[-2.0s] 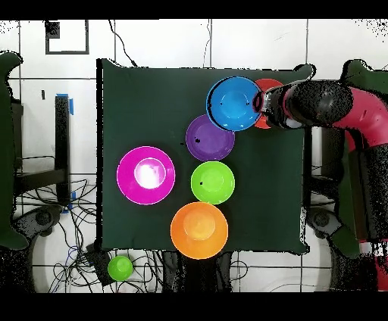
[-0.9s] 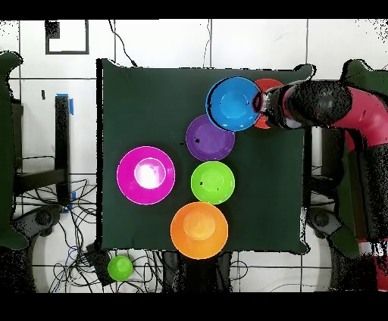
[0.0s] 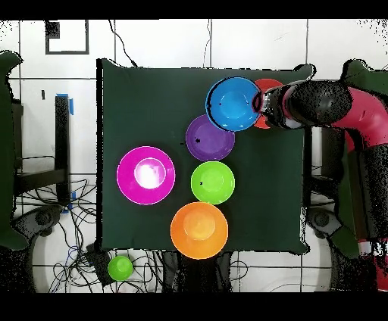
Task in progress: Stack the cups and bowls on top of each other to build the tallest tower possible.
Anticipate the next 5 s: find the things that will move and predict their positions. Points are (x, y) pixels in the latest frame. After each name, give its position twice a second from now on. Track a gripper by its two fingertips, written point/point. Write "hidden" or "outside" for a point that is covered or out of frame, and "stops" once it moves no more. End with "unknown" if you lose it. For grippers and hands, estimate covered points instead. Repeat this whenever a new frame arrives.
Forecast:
gripper: (258, 103)/(258, 103) (258, 103)/(258, 103) (258, 103)/(258, 103) (258, 103)/(258, 103) (258, 103)/(258, 103) (257, 102)/(257, 102) (251, 101)/(263, 103) (251, 101)/(263, 103) (251, 100)/(263, 102) (251, 97)/(263, 99) (254, 94)/(267, 96)

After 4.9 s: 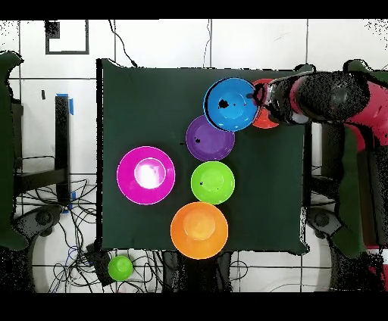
gripper: (253, 94)/(266, 96) (256, 92)/(268, 94) (257, 94)/(270, 96) (254, 94)/(268, 95) (222, 94)/(239, 94) (185, 100)/(202, 101) (190, 105)/(205, 107) (210, 107)/(225, 109) (209, 116)/(223, 118) (198, 119)/(213, 120) (199, 127)/(213, 128)

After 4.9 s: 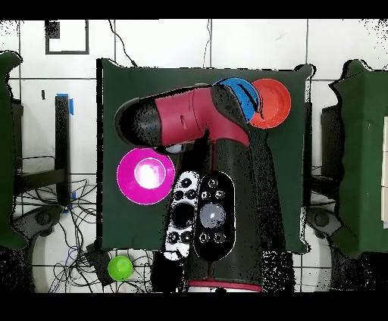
gripper: (199, 125)/(212, 127) (201, 130)/(215, 132) (211, 136)/(226, 141) (270, 132)/(286, 140) (311, 138)/(327, 143) (318, 138)/(333, 141) (314, 135)/(326, 137) (303, 133)/(313, 135) (293, 132)/(302, 134) (286, 129)/(295, 131) (278, 129)/(287, 130)

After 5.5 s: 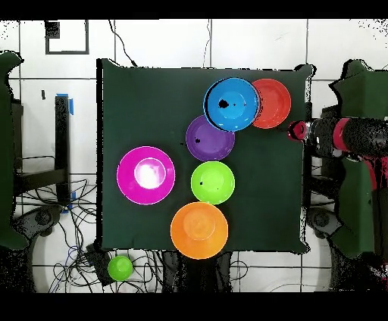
gripper: (280, 128)/(288, 129) (288, 125)/(296, 125) (295, 121)/(303, 121) (296, 121)/(304, 121) (300, 115)/(309, 115) (294, 116)/(304, 116) (290, 118)/(299, 118) (289, 119)/(299, 118) (290, 119)/(300, 119) (283, 121)/(292, 121) (280, 122)/(289, 121)

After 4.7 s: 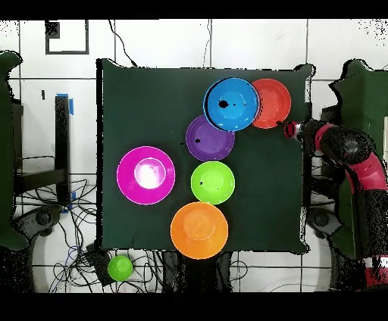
red bowl: (266, 104) (266, 104) (266, 104) (266, 104) (265, 106) (263, 113) (263, 112) (264, 111) (275, 115) (293, 120) (312, 130)
gripper: (280, 122)/(290, 121) (279, 122)/(289, 121) (278, 122)/(287, 122) (276, 122)/(285, 122) (276, 122)/(285, 122) (281, 121)/(282, 121) (282, 120)/(282, 120) (283, 120)/(283, 120) (298, 116)/(298, 116) (319, 117)/(319, 117) (340, 126)/(340, 126)

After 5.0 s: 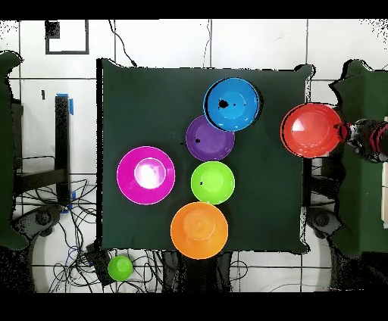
red bowl: (312, 130) (329, 138) (336, 141) (329, 141) (311, 135) (289, 126) (275, 121) (271, 113) (272, 108) (272, 102) (264, 98)
gripper: (339, 125)/(339, 125) (363, 133)/(363, 133) (372, 134)/(372, 134) (365, 132)/(365, 132) (350, 123)/(350, 123) (328, 112)/(328, 112) (312, 106)/(312, 106) (302, 96)/(302, 96) (309, 94)/(309, 94) (311, 87)/(311, 87) (293, 82)/(293, 82)

